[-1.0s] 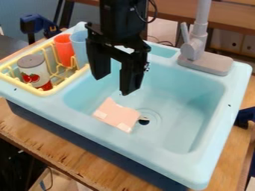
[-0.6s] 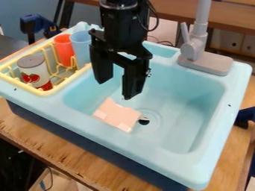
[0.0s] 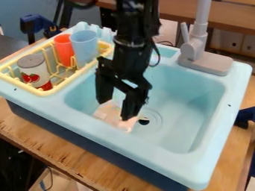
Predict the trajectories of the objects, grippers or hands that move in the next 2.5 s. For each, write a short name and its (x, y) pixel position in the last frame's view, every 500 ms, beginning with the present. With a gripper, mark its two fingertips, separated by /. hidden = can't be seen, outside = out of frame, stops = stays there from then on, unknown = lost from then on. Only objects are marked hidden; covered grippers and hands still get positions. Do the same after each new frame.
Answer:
pink cloth: (117, 116) (117, 116) (121, 118) (132, 124) (160, 134) (161, 133)
black robot gripper: (105, 101)/(127, 118) (98, 105)/(120, 120) (103, 113)/(125, 126) (114, 123)/(136, 134) (142, 135)/(167, 145) (143, 130)/(173, 148)

